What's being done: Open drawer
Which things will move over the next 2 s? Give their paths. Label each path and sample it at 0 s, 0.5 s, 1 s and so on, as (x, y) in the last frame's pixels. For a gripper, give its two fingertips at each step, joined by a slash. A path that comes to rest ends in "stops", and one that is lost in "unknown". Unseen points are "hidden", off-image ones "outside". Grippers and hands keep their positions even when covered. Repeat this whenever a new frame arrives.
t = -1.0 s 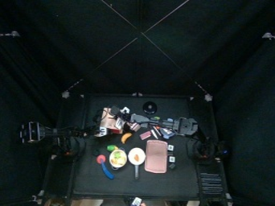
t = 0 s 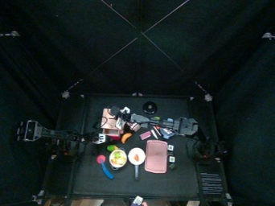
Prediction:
wooden drawer with red front: (112, 131) (112, 133) (112, 135) stops
robot's left gripper: (110, 142)/(114, 143) (110, 146)/(113, 147) (108, 148)/(113, 149) (109, 147)/(113, 149) (108, 142)/(111, 145)

